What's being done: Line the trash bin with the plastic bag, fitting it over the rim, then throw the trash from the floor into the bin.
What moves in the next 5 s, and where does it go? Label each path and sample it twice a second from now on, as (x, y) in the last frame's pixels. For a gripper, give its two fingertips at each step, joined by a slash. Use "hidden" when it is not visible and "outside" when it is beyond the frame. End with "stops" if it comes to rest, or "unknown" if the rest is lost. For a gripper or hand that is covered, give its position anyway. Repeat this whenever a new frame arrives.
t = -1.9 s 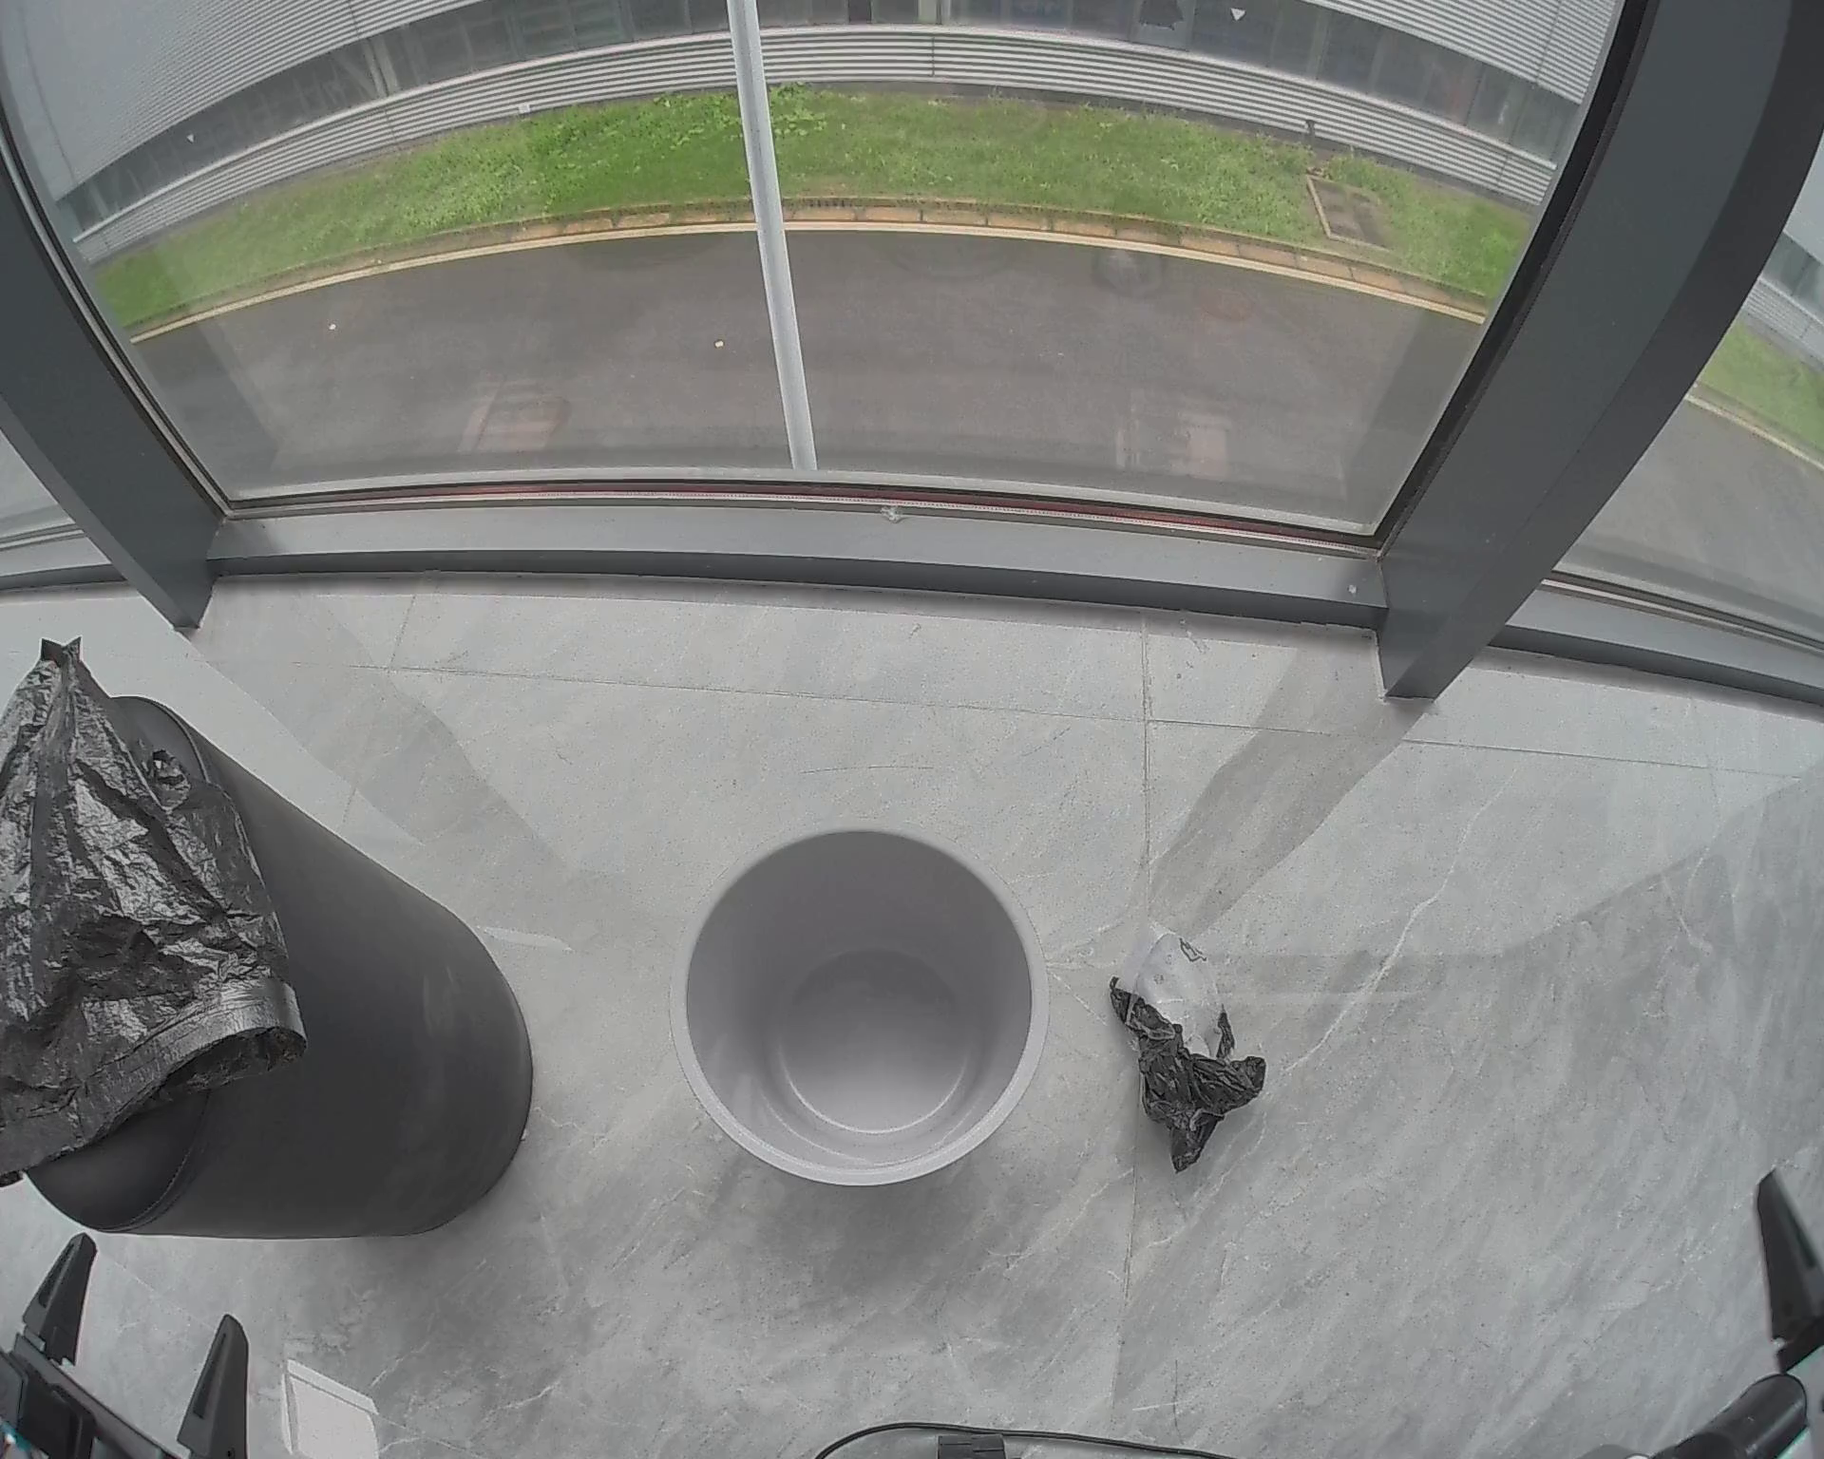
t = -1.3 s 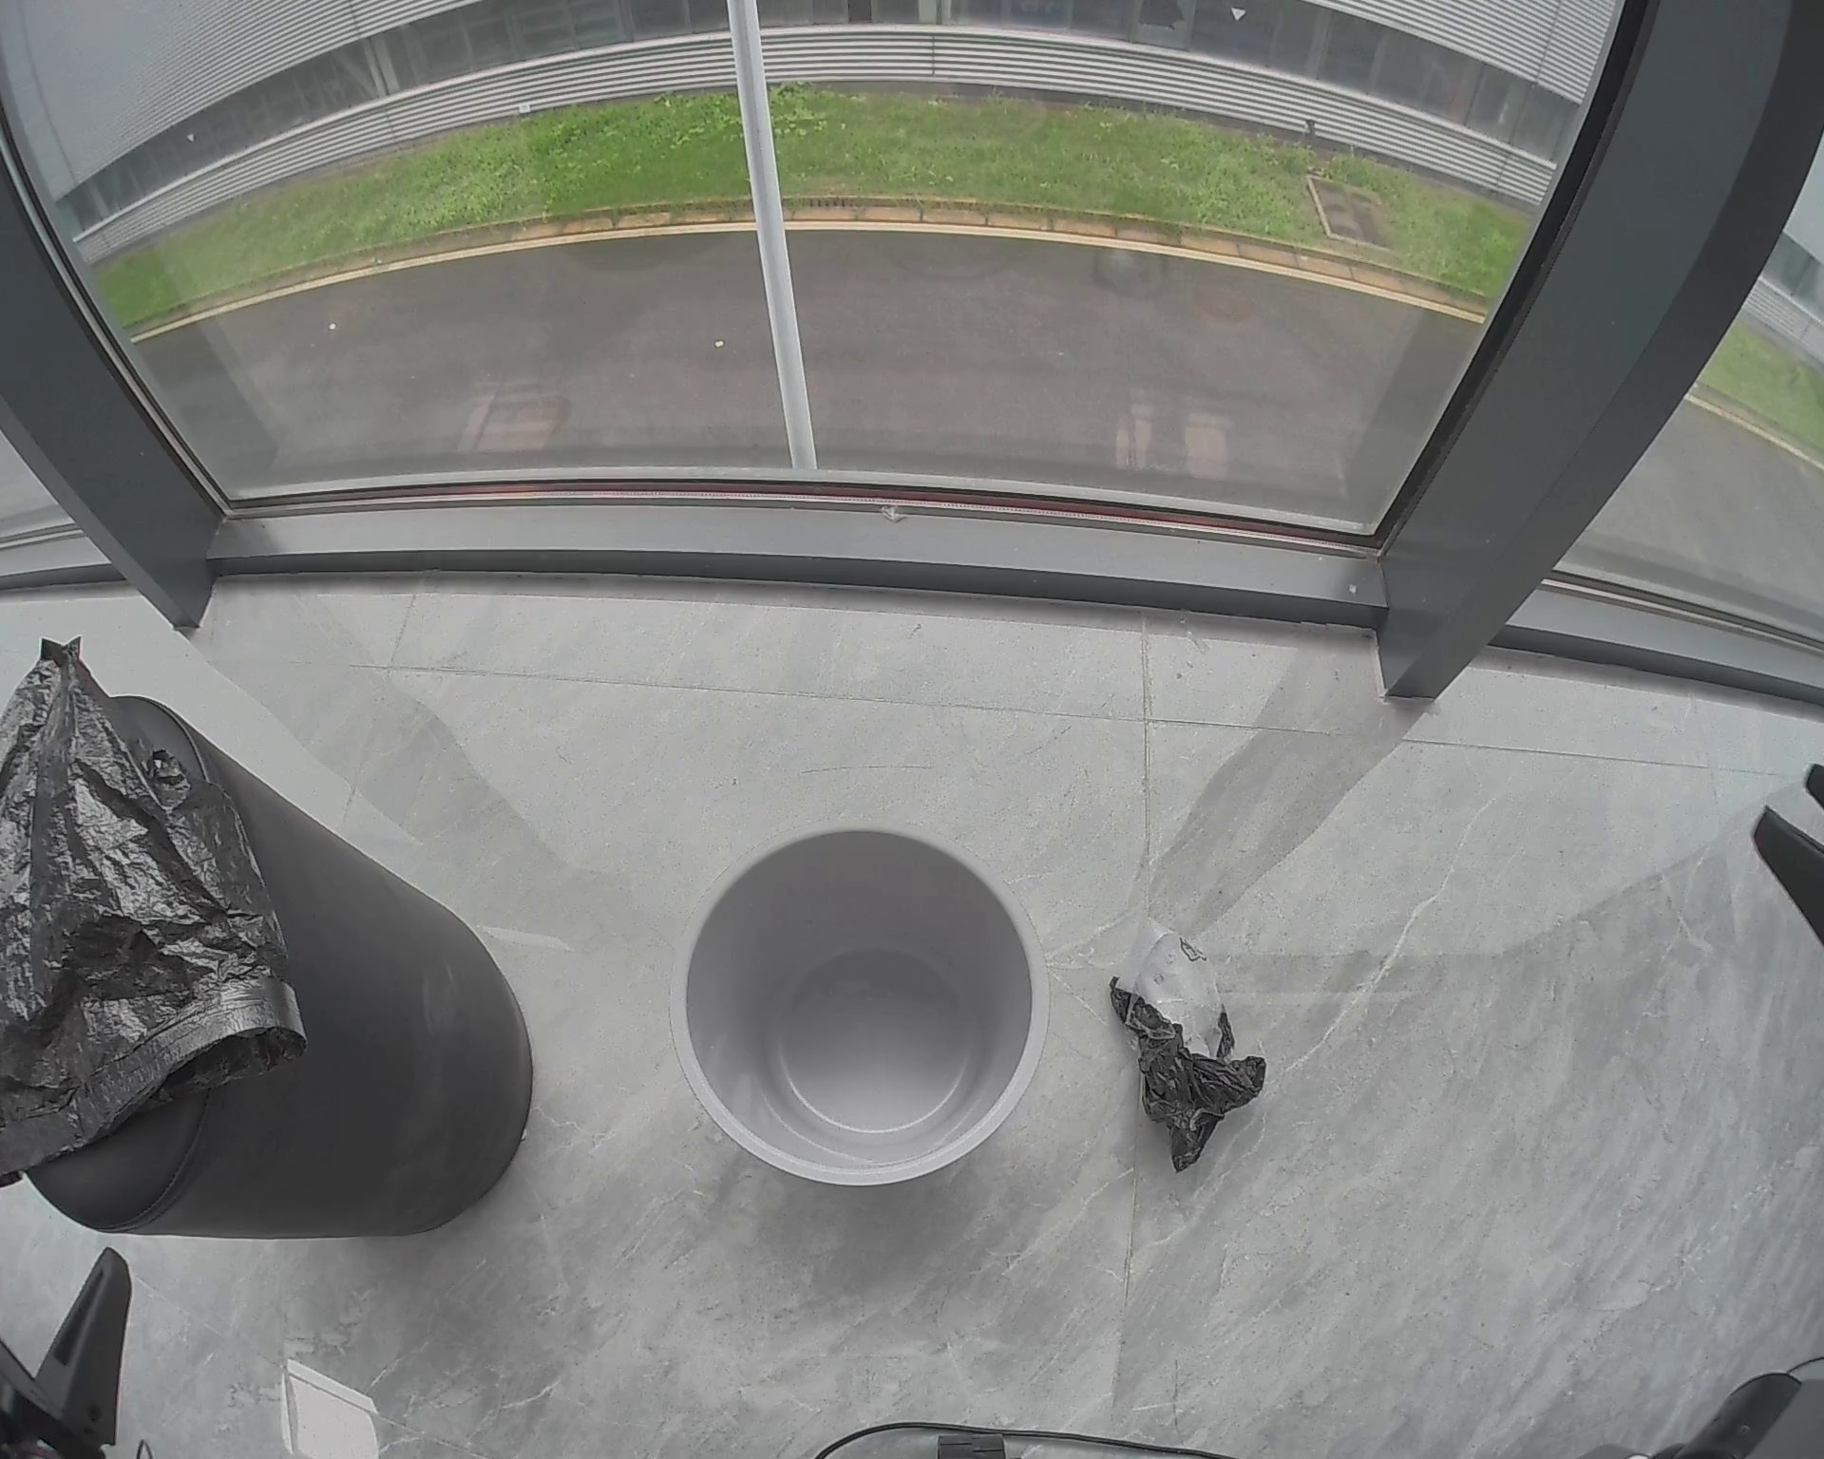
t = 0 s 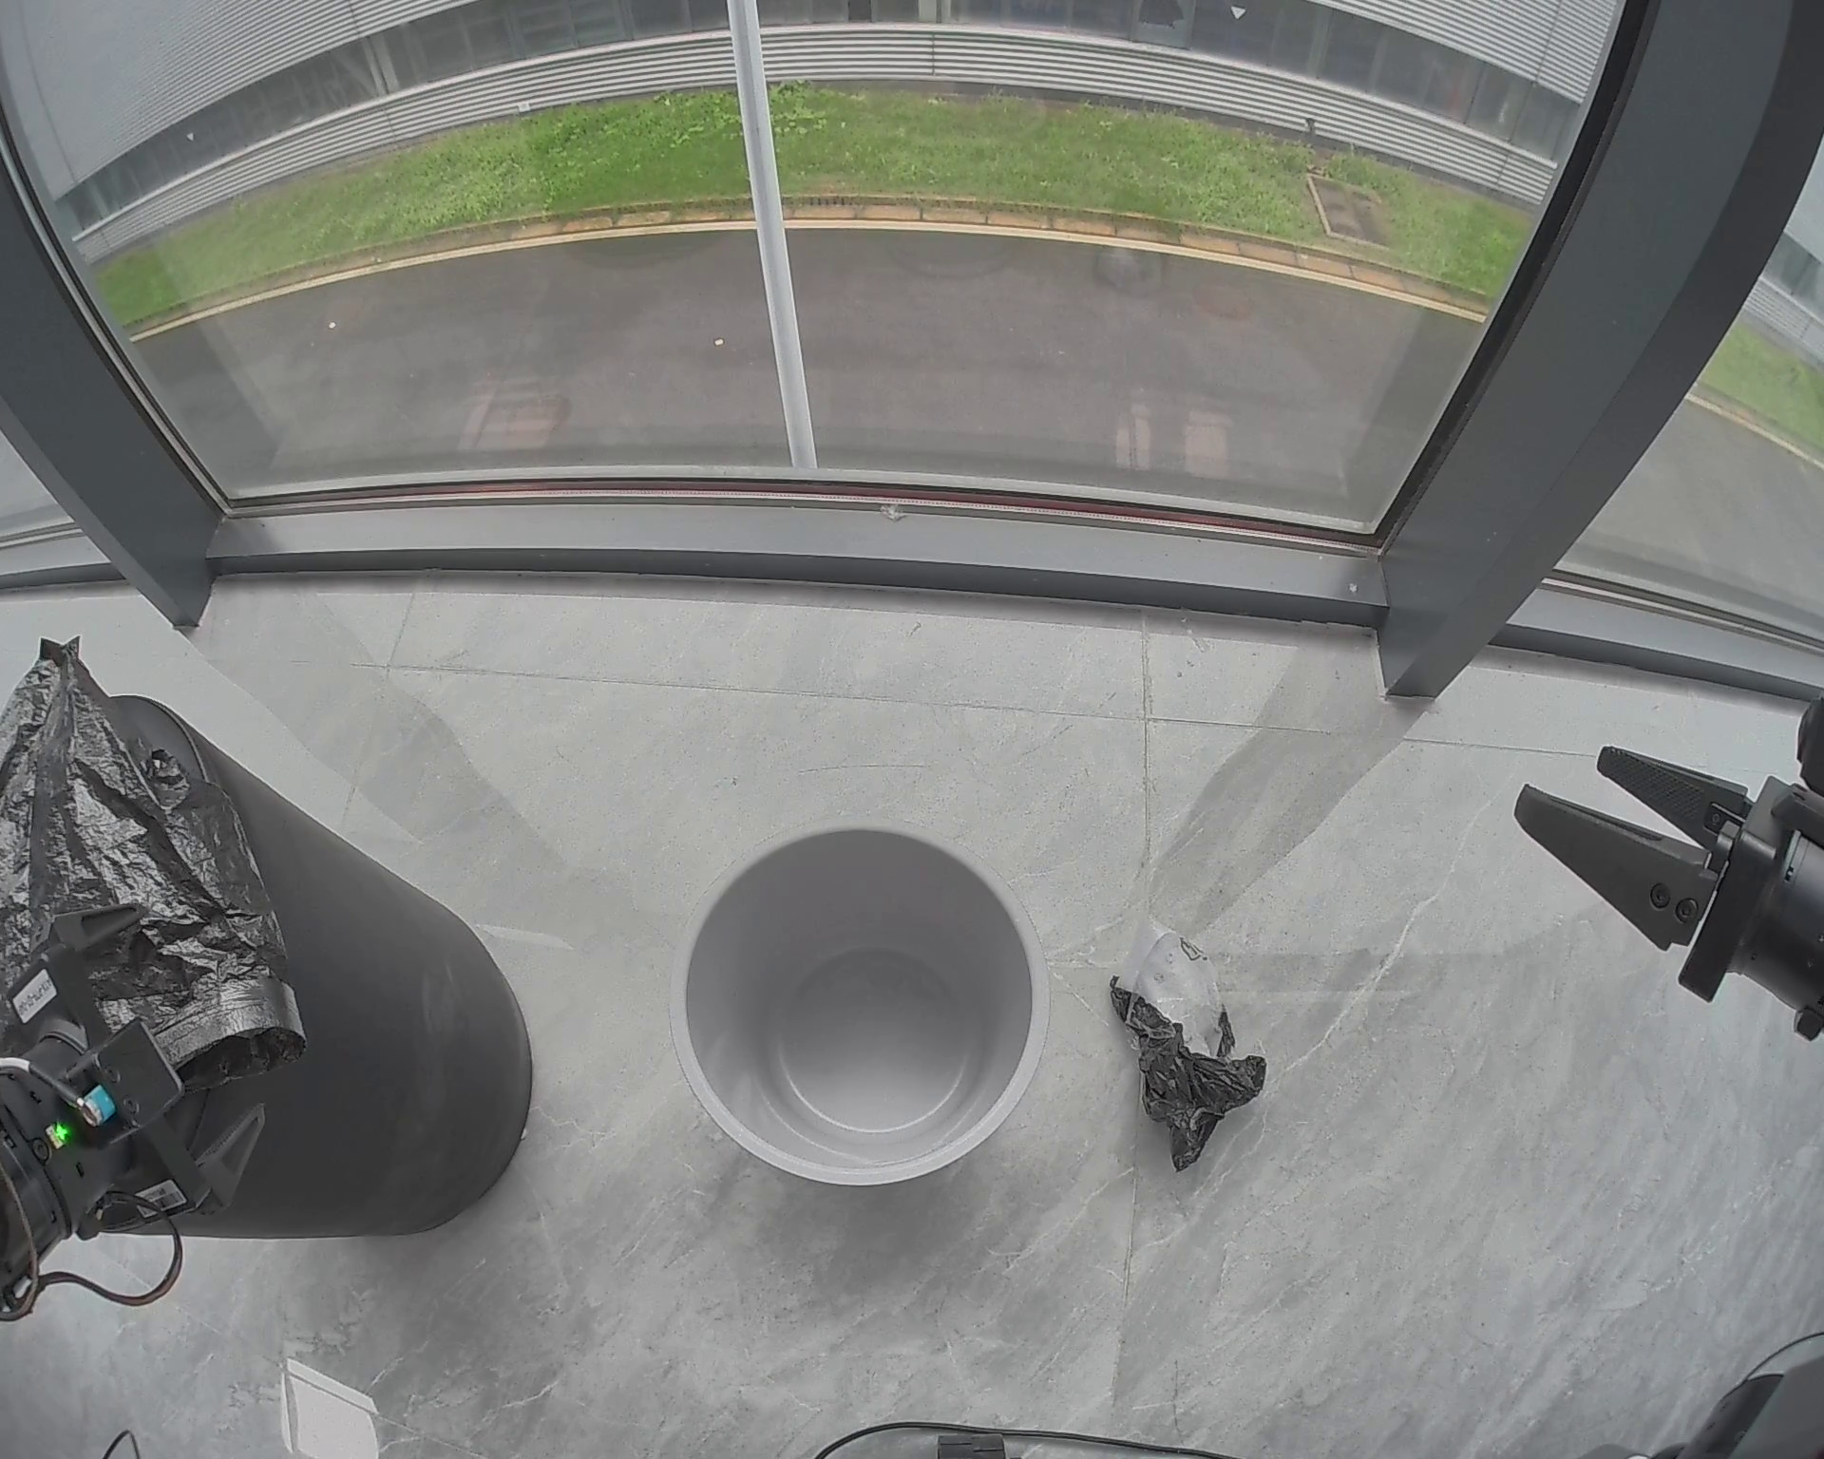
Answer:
black plastic bag: (120, 926) (120, 926) (120, 922) (120, 918) (109, 905) (146, 886) (299, 812) (519, 670) (495, 670) (470, 670) (448, 660)
left gripper: (140, 909)/(268, 1109) (165, 863)/(291, 1049) (179, 896)/(262, 1017) (194, 929)/(234, 986) (197, 852)/(225, 883) (231, 726)/(248, 743) (305, 554)/(317, 578) (370, 427)/(382, 456) (346, 438)/(358, 467) (322, 449)/(334, 478) (289, 461)/(300, 489)
right gripper: (1516, 798)/(1599, 755) (1516, 801)/(1599, 758) (1520, 796)/(1602, 754) (1525, 792)/(1605, 749) (1519, 803)/(1601, 758) (1441, 768)/(1548, 735) (1162, 782)/(1318, 750) (747, 969)/(935, 895) (678, 997)/(873, 911) (609, 1026)/(812, 928) (564, 1036)/(767, 939)

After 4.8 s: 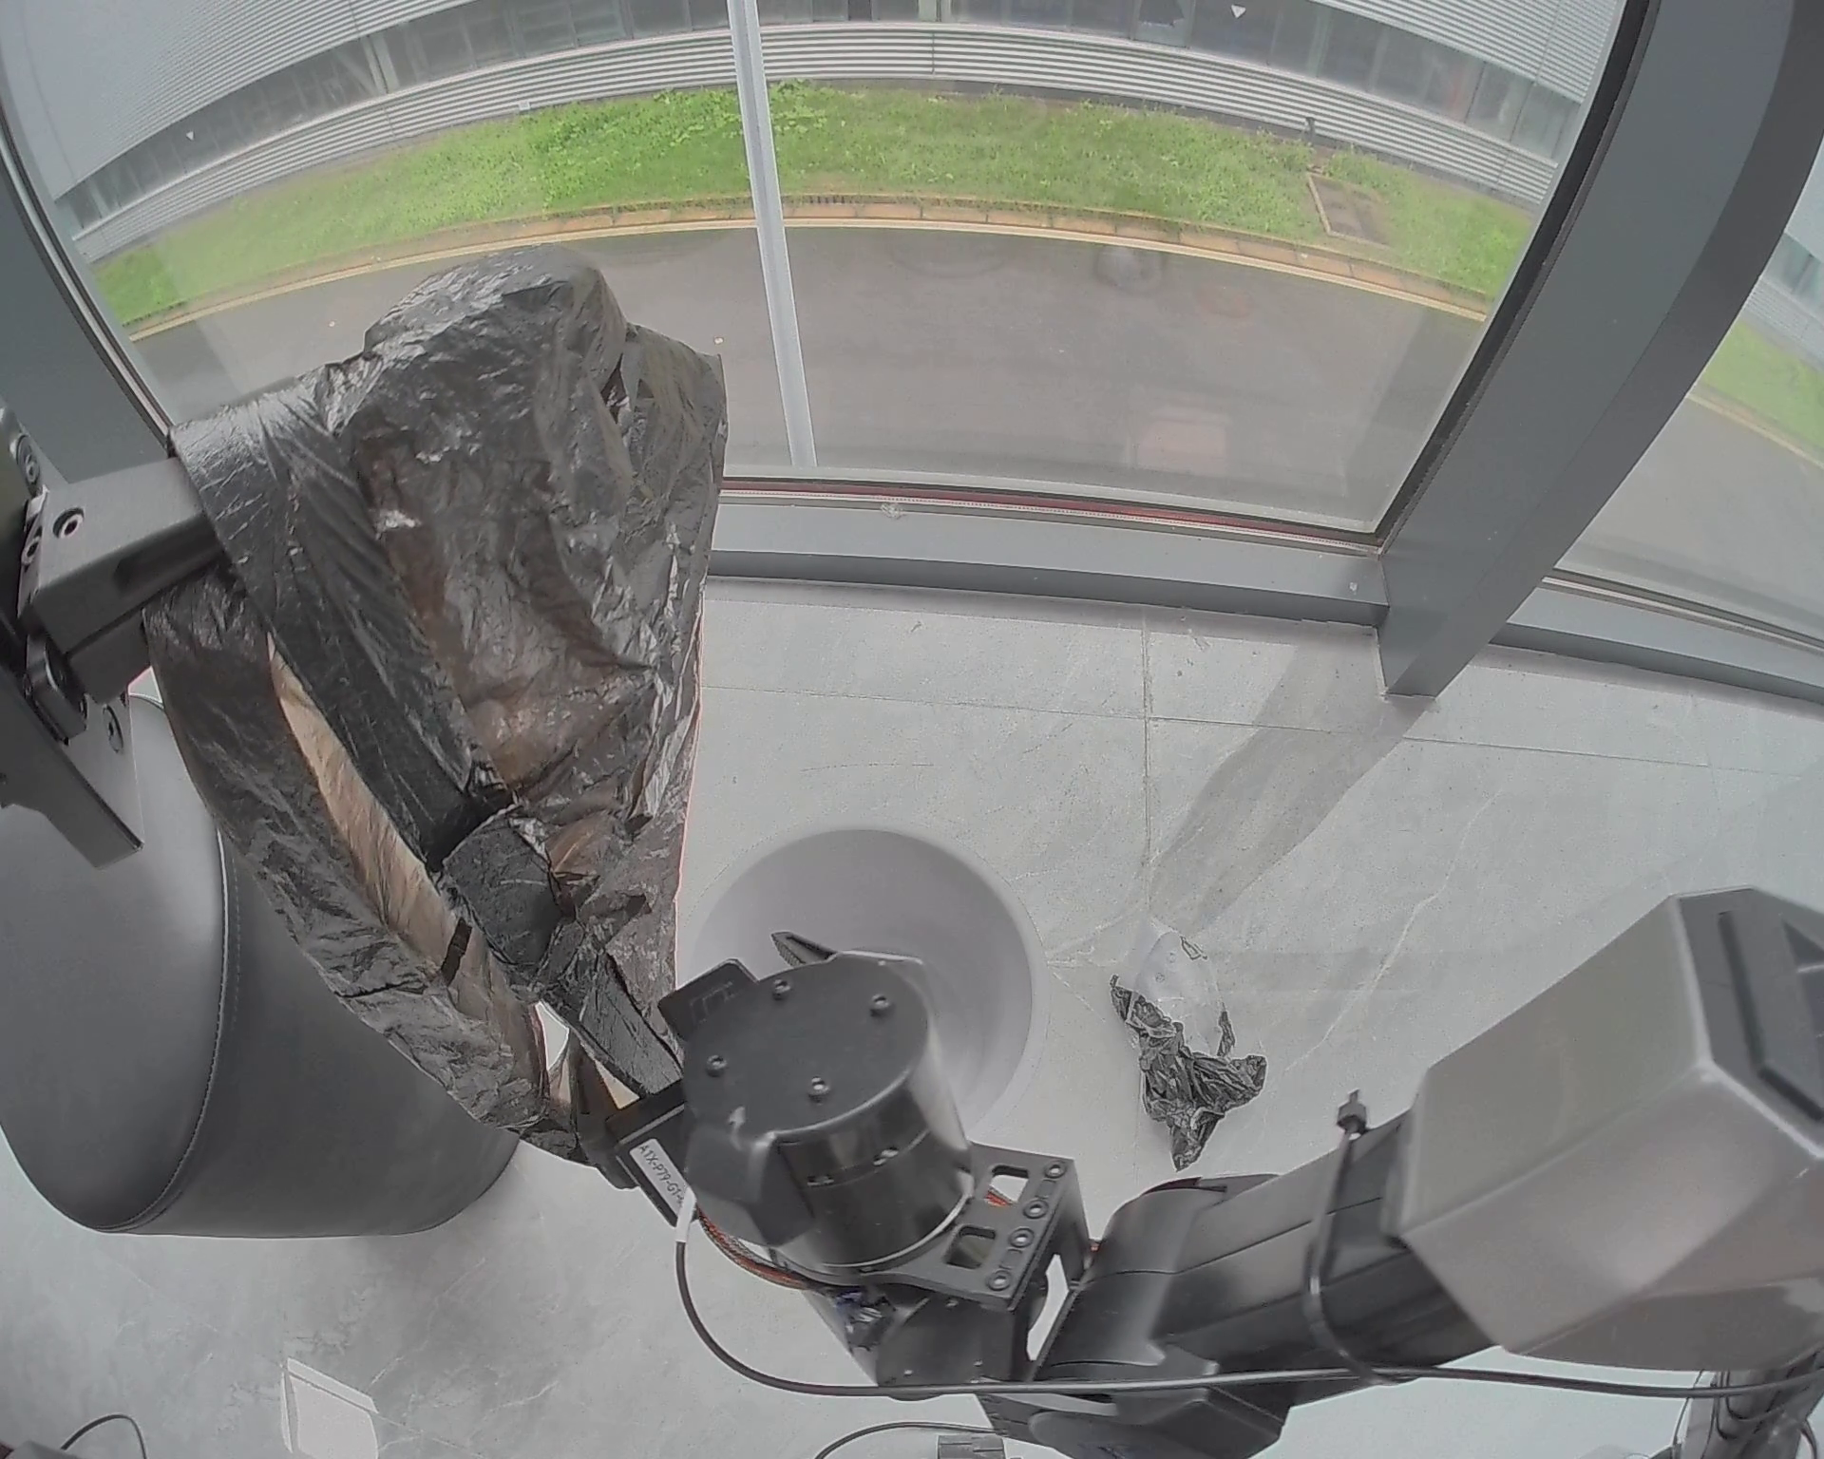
black plastic bag: (456, 670) (437, 646) (433, 641) (452, 685) (523, 774) (625, 886) (726, 998) (756, 1029) (766, 1040) (775, 1046) (780, 1028)
left gripper: (308, 456)/(319, 484) (260, 468)/(272, 496) (265, 477)/(276, 506) (291, 496)/(302, 524) (350, 603)/(360, 629) (431, 767)/(437, 789) (511, 930)/(515, 948) (554, 960)/(556, 976) (586, 955)/(589, 970) (616, 949)/(618, 963) (633, 930)/(636, 944)
right gripper: (567, 1043)/(775, 938) (560, 1026)/(754, 942) (618, 1025)/(674, 998) (697, 1056)/(716, 1044) (780, 1057)/(795, 1045) (863, 1032)/(875, 1019) (947, 1008)/(956, 994) (941, 999)/(949, 985) (914, 993)/(921, 981) (882, 989)/(887, 977) (840, 972)/(846, 960)

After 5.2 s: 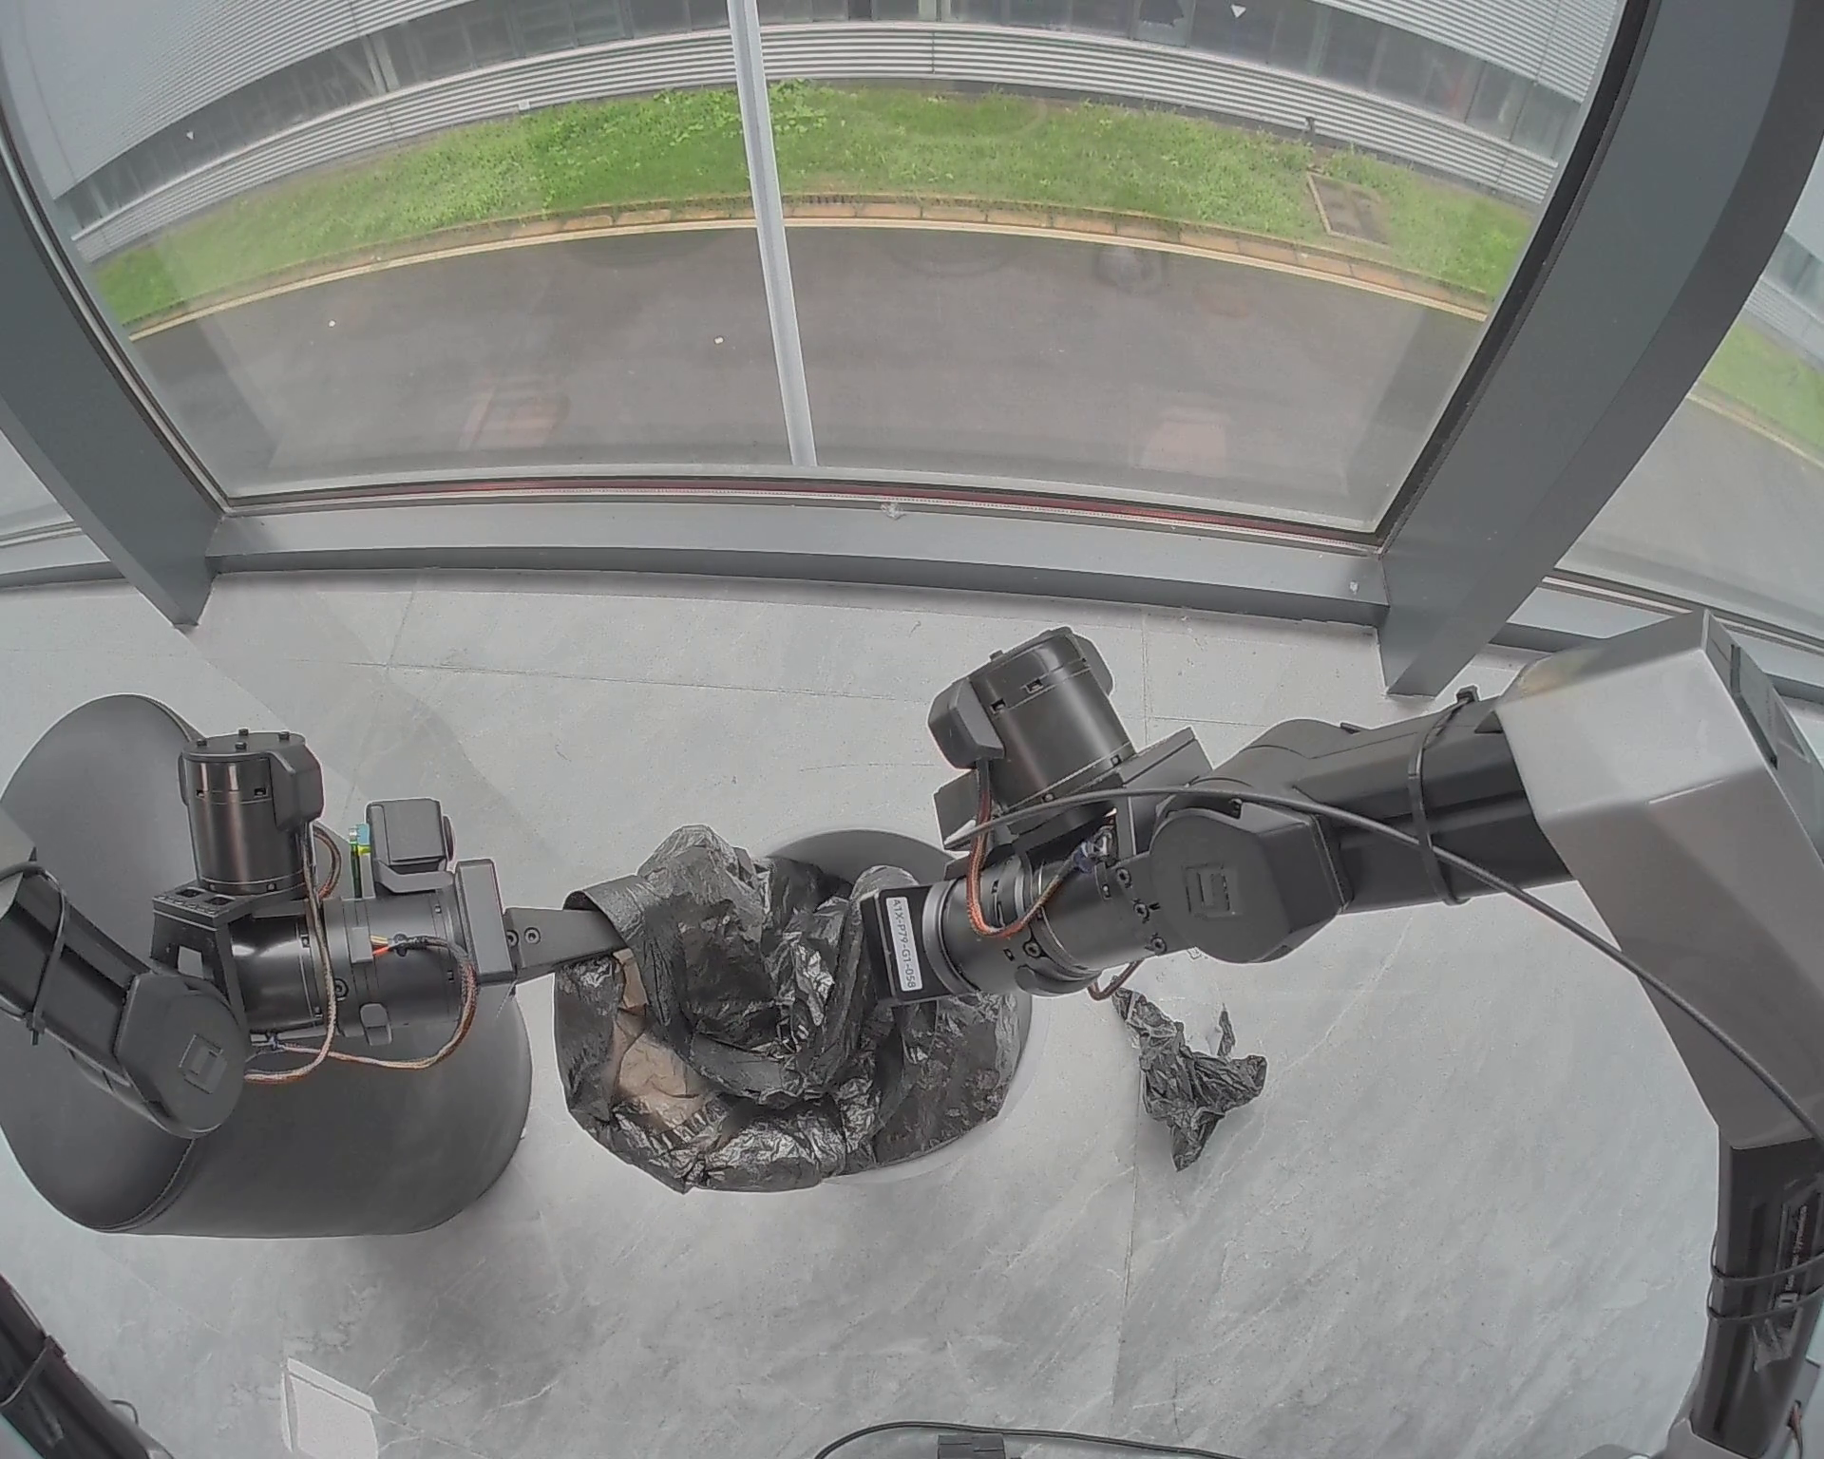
black plastic bag: (784, 1020) (781, 1014) (805, 1037) (817, 1049) (820, 1053) (823, 1058) (816, 1056) (803, 1049) stops
left gripper: (641, 920)/(644, 935) (656, 920)/(658, 935) (676, 963)/(679, 977) (687, 983)/(690, 996) (693, 986)/(696, 999) (699, 990)/(702, 1002) (695, 981)/(698, 992) (685, 962)/(688, 973) stops
right gripper: (826, 960)/(832, 949) (838, 960)/(844, 949) (930, 1021)/(933, 1010) (969, 1048)/(972, 1036) (974, 1050)/(977, 1039) (979, 1053)/(981, 1042) (933, 1082)/(952, 1038) (855, 1127)/(899, 1029) (808, 1146)/(861, 1033) (809, 1123)/(829, 1080) (824, 1069)/(829, 1060)

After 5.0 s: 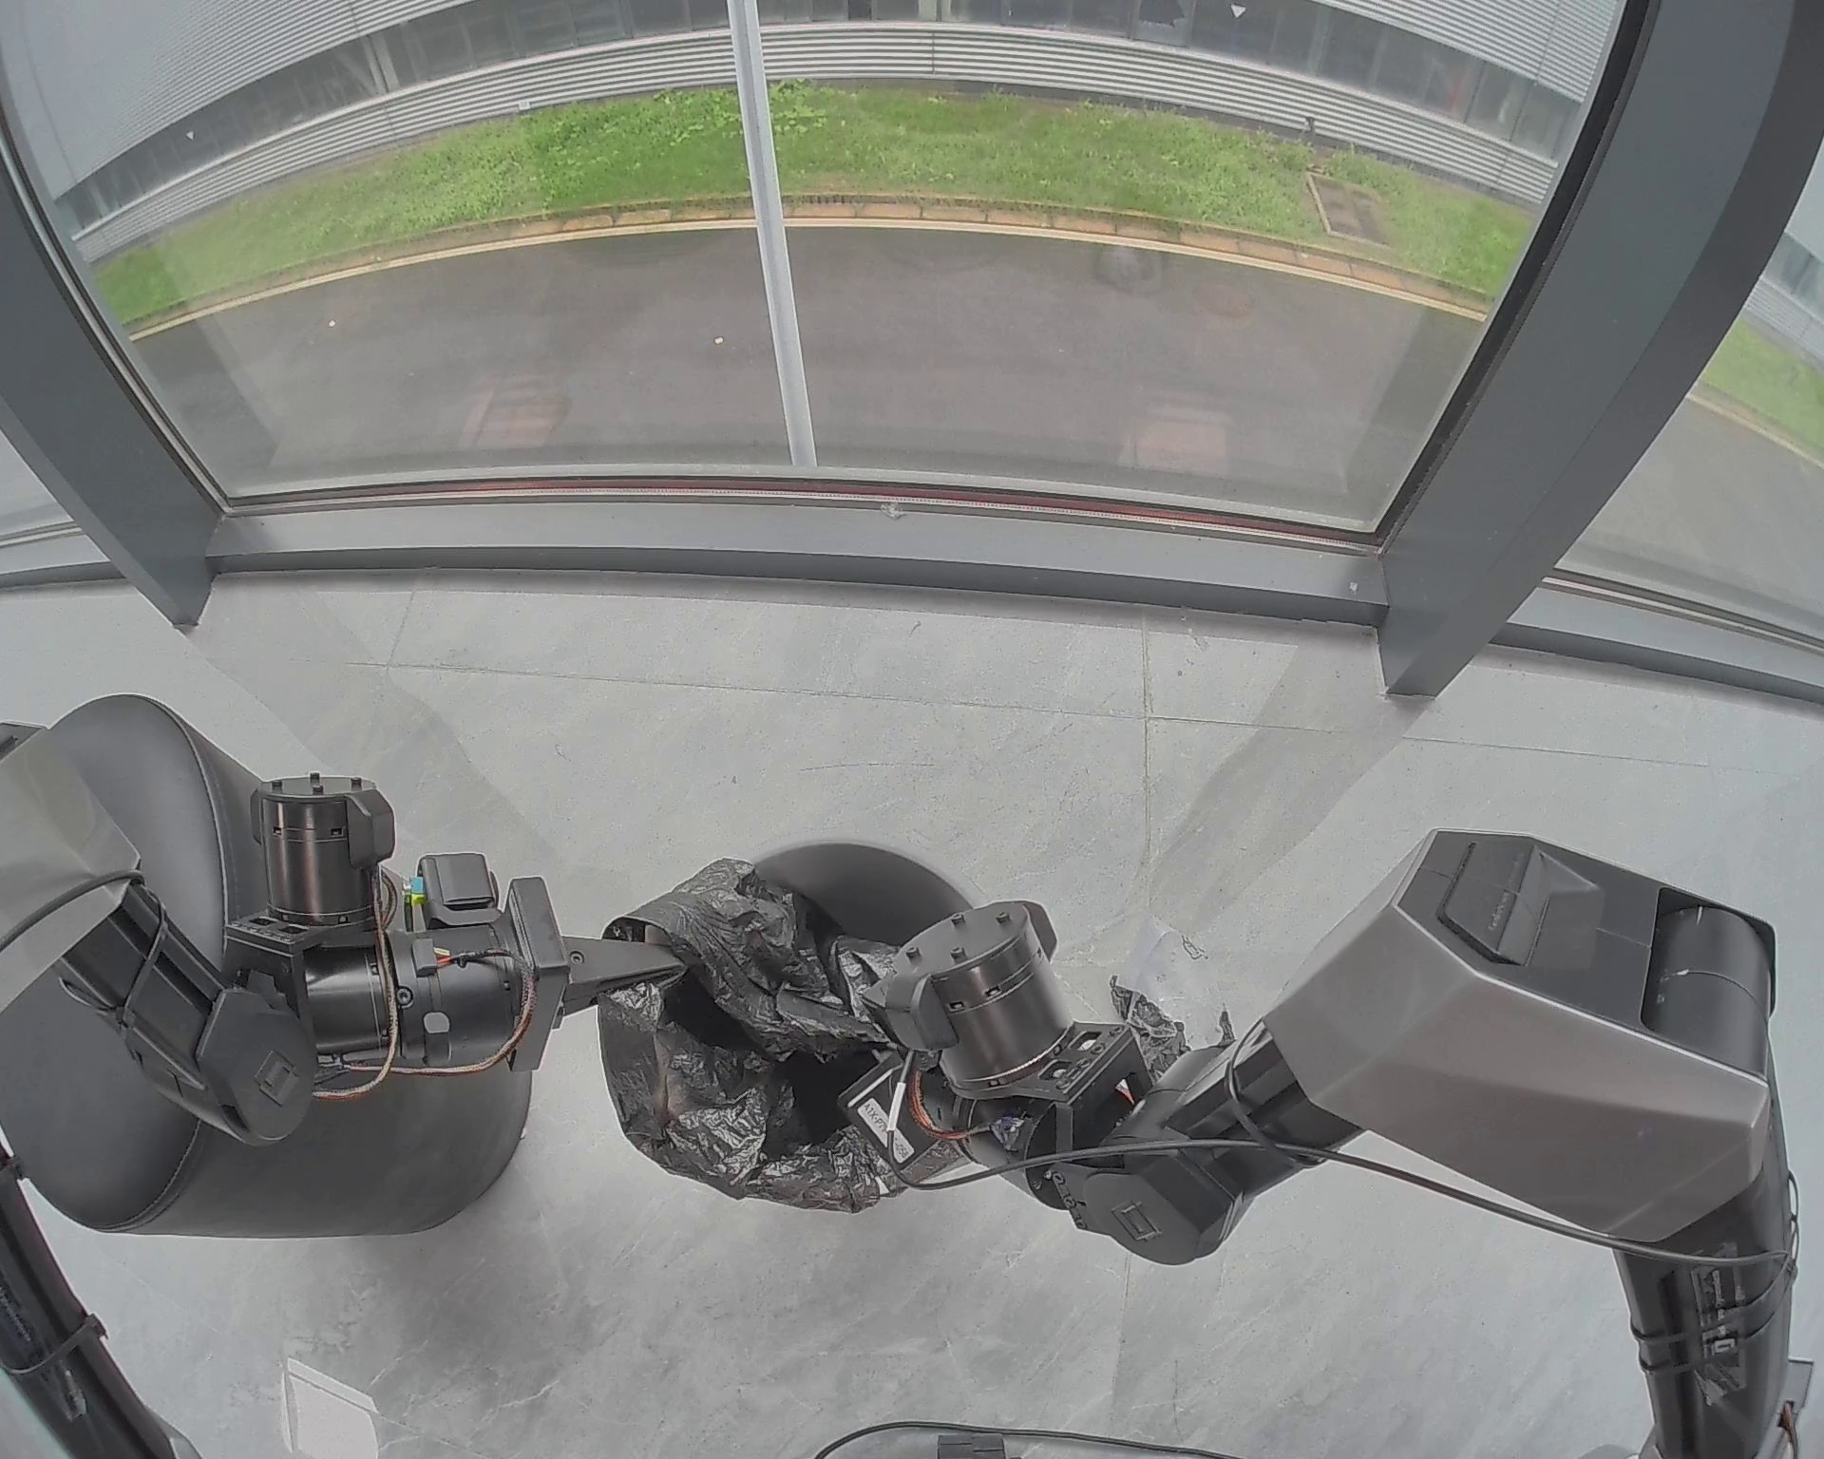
black plastic bag: (798, 1043) (804, 1032) (821, 1006) (824, 1003) (829, 993) (834, 982) (833, 988) stops
left gripper: (681, 960)/(684, 969) (661, 940)/(667, 952) (653, 909)/(658, 920) (658, 906)/(664, 918) (674, 895)/(680, 905) (689, 883)/(695, 892) (681, 882)/(687, 891) (666, 885)/(677, 895) (636, 900)/(669, 915) (610, 931)/(661, 947) (594, 912)/(647, 926)
right gripper: (824, 1069)/(829, 1060) (861, 1014)/(866, 1006) (886, 872)/(895, 863) (889, 863)/(898, 855) (885, 839)/(895, 828) (881, 814)/(893, 800) (871, 830)/(912, 792) (851, 847)/(929, 778) (849, 804)/(933, 753) (853, 767)/(939, 739) (827, 795)/(903, 760)

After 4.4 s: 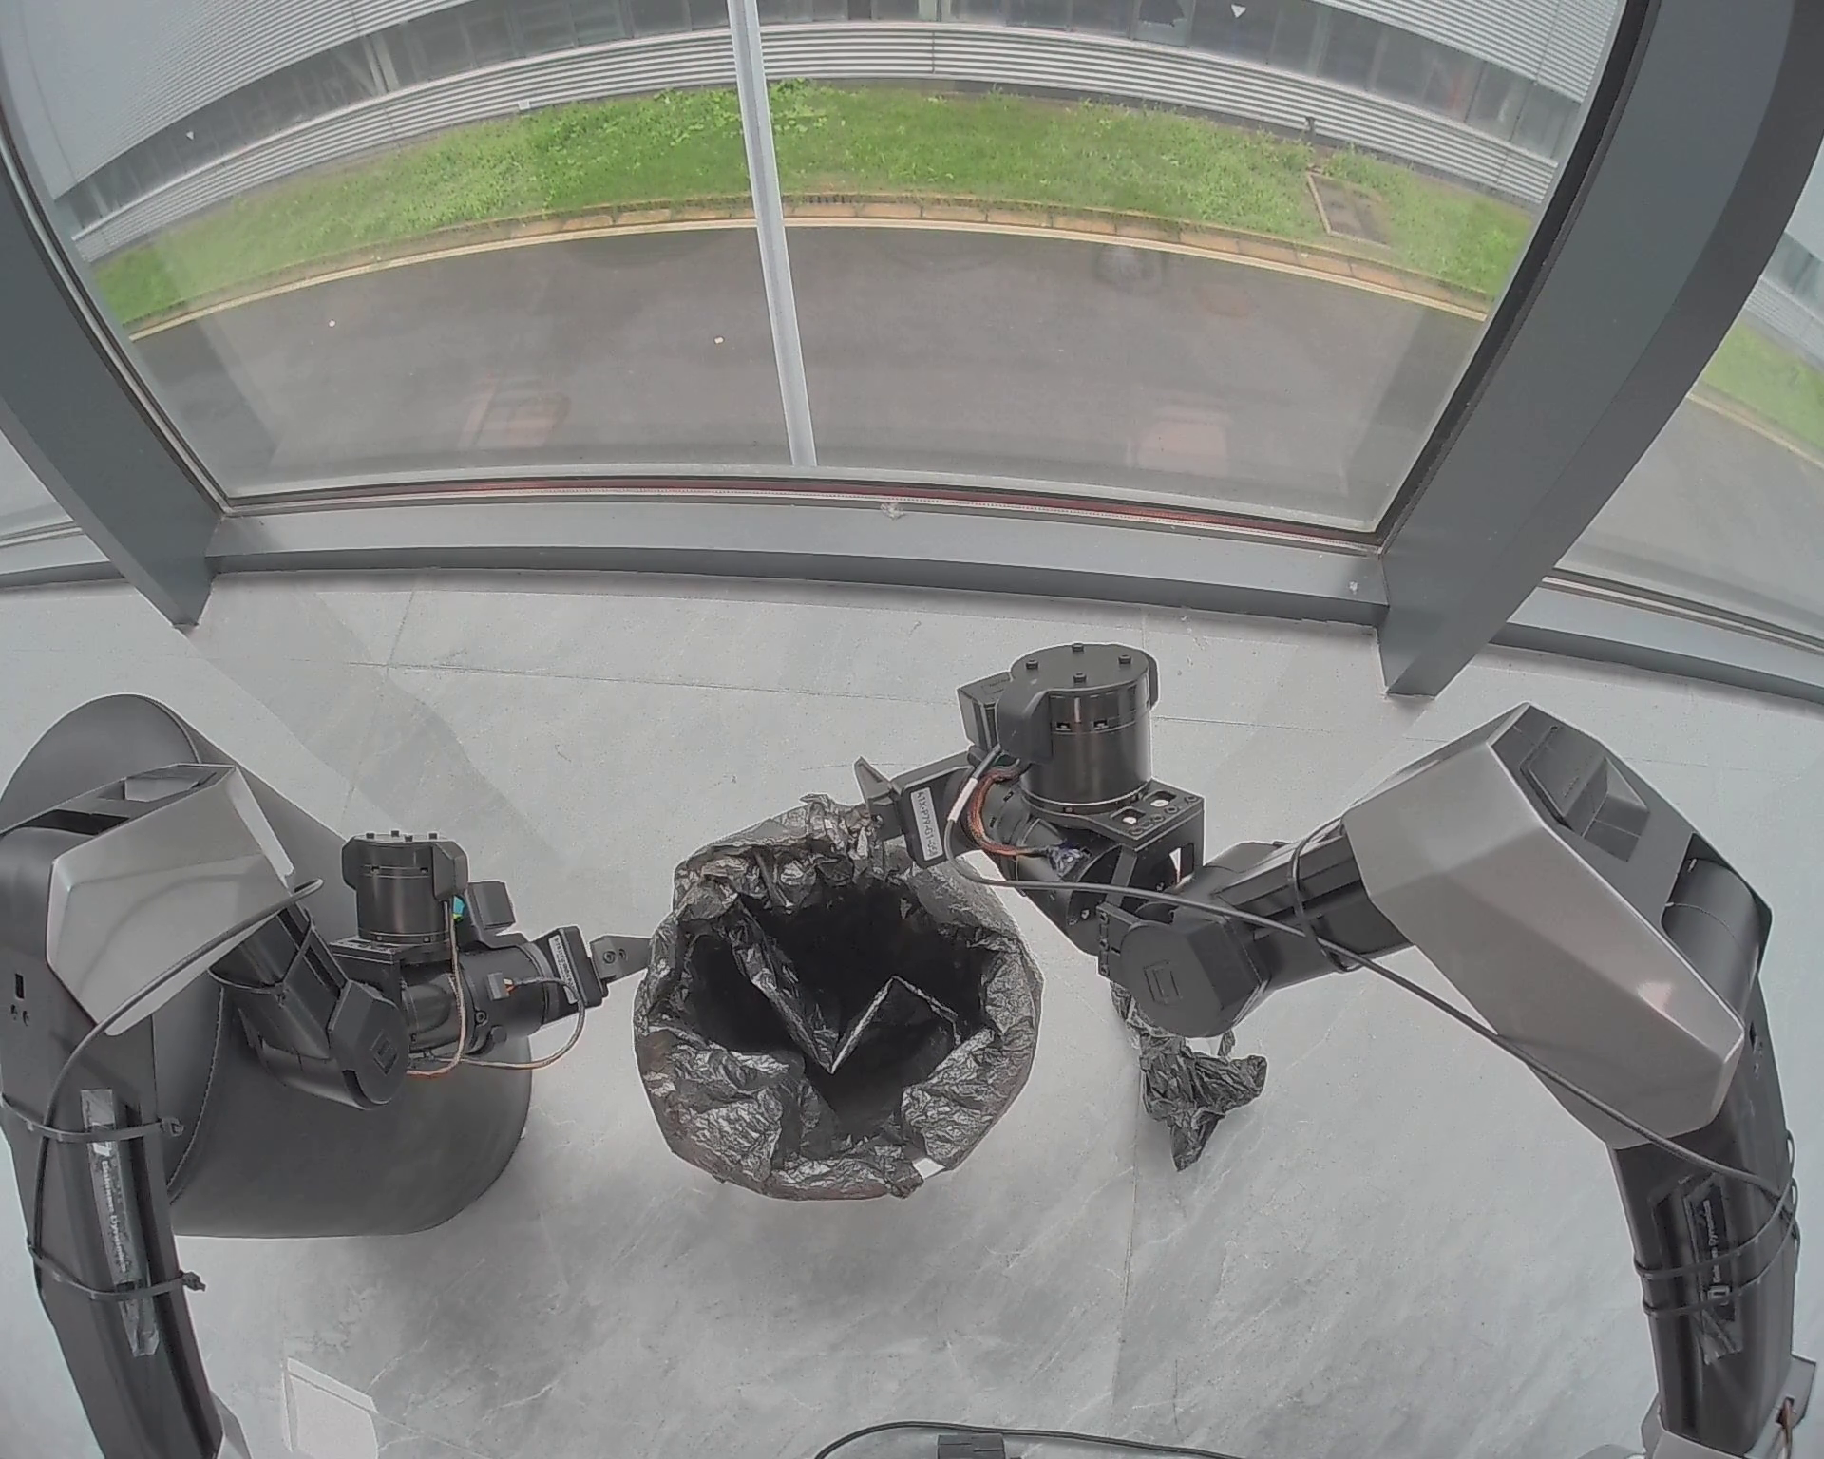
left gripper: (613, 935)/(664, 952) (597, 916)/(650, 930) (582, 897)/(636, 908) (567, 878)/(621, 886) (567, 881)/(621, 889) (573, 892)/(627, 900) (573, 903)/(627, 911) (572, 907)/(626, 915) (571, 906)/(625, 914) (574, 914)/(631, 921) (578, 928)/(640, 930)
right gripper: (858, 761)/(946, 735) (832, 789)/(910, 756) (807, 818)/(874, 777) (781, 846)/(838, 798) (807, 832)/(818, 821) (824, 829)/(835, 818) (733, 892)/(783, 850) (681, 944)/(748, 881) (685, 953)/(740, 892) (702, 954)/(754, 901) (741, 1001)/(793, 945)

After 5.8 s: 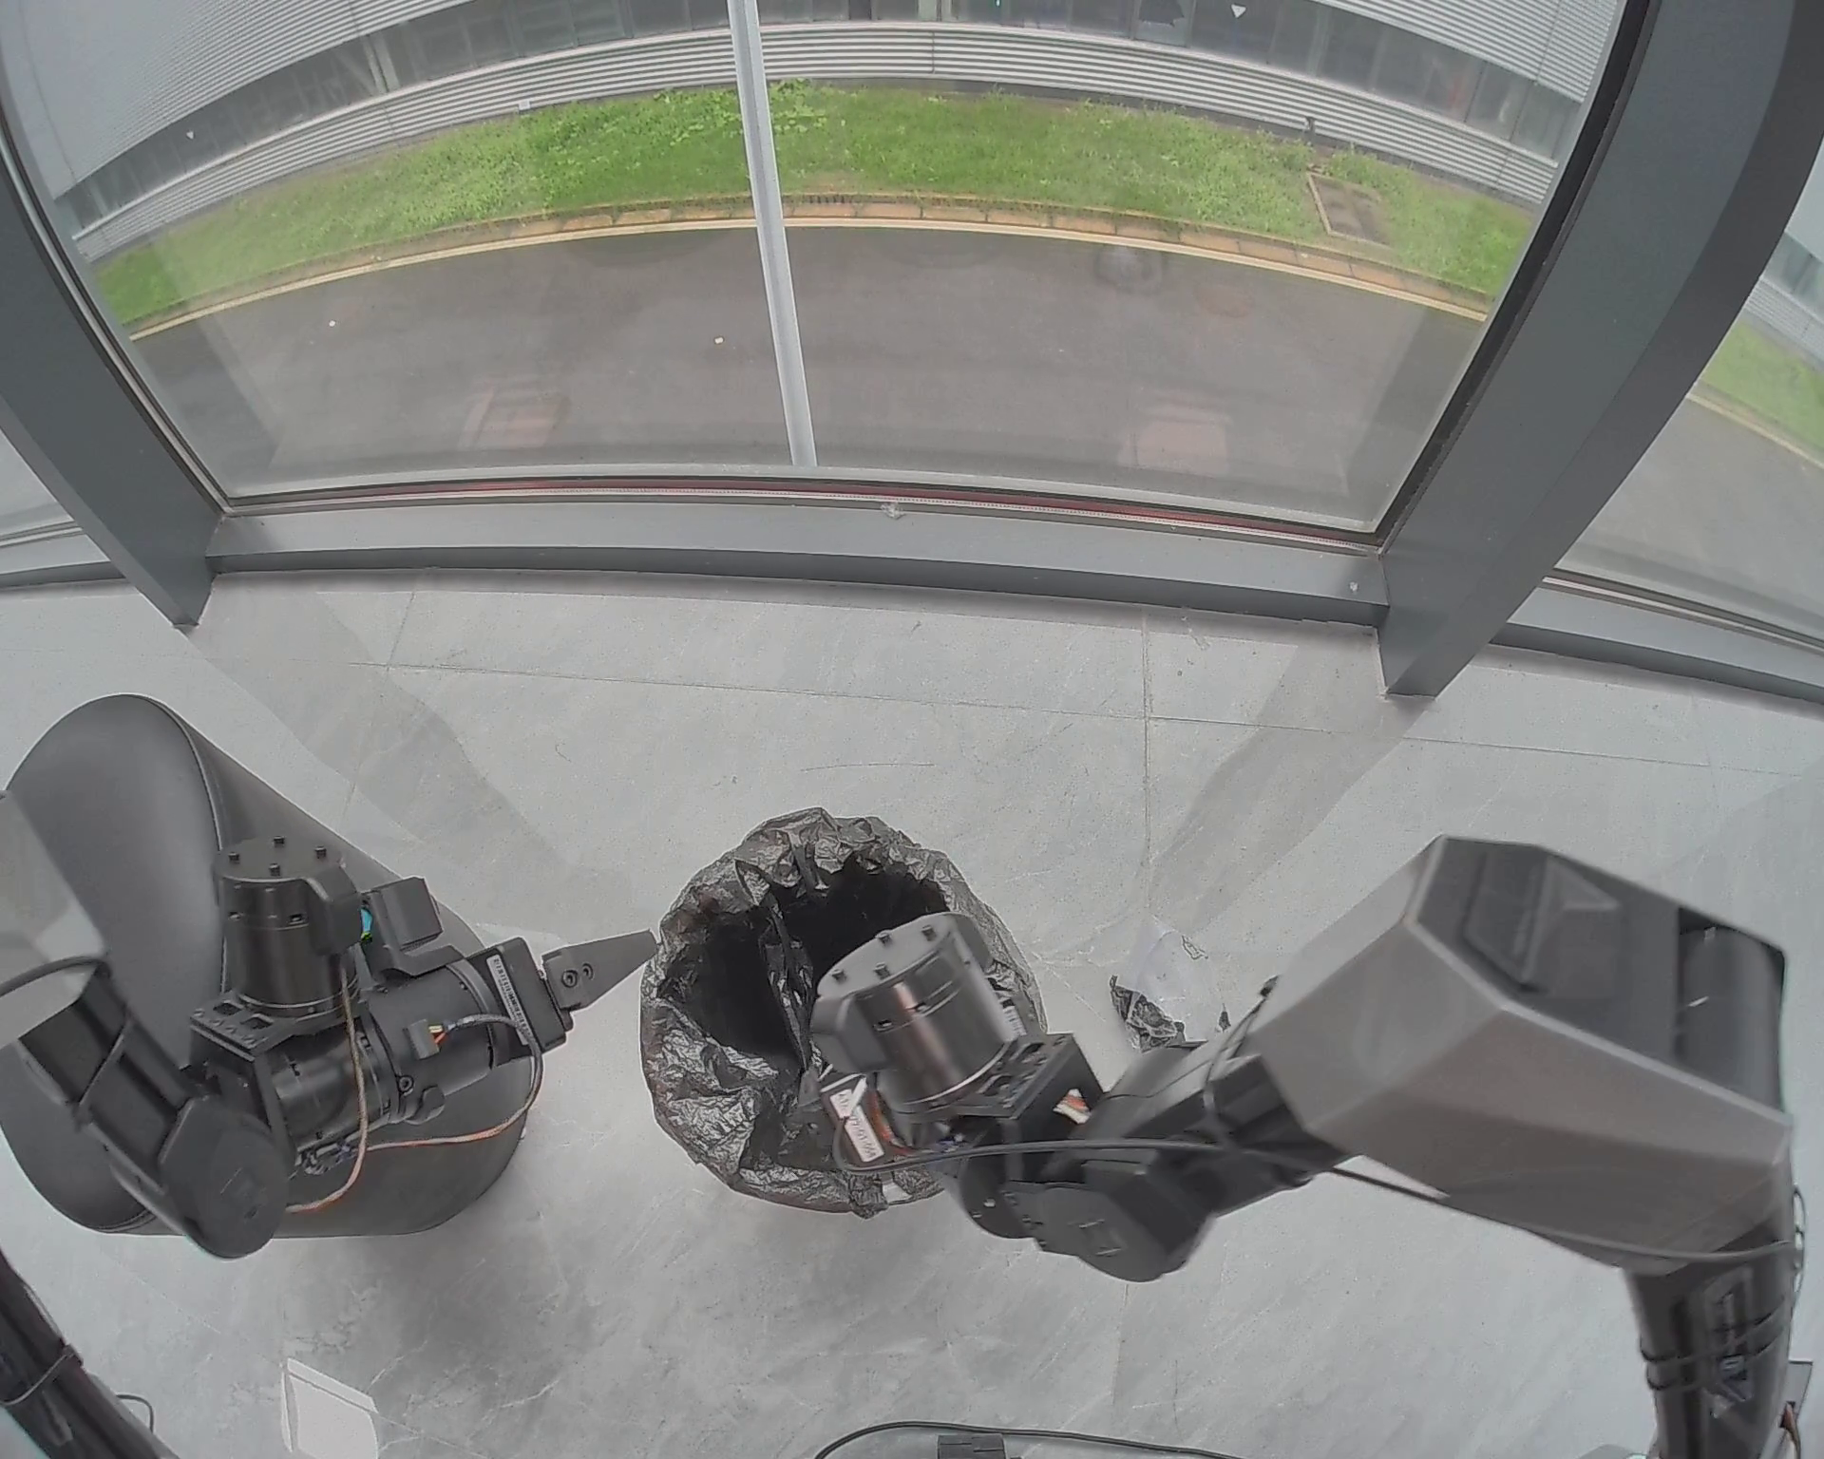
left gripper: (584, 949)/(656, 943) (495, 1094)/(584, 1143) (318, 1271)/(377, 1404) (187, 1297)/(273, 1442) (152, 1293)/(261, 1411) (111, 1270)/(222, 1332) (88, 1249)/(234, 1328) (69, 1241)/(208, 1299) stops
right gripper: (804, 1077)/(855, 1014) (944, 1002)/(1040, 977) (1025, 957)/(1141, 960) (1091, 946)/(1197, 957) (1100, 951)/(1199, 961) (1114, 956)/(1204, 963) (1099, 953)/(1188, 955) (1124, 957)/(1203, 959) (1142, 941)/(1214, 947) (1150, 949)/(1213, 947) (1149, 980)/(1203, 960)

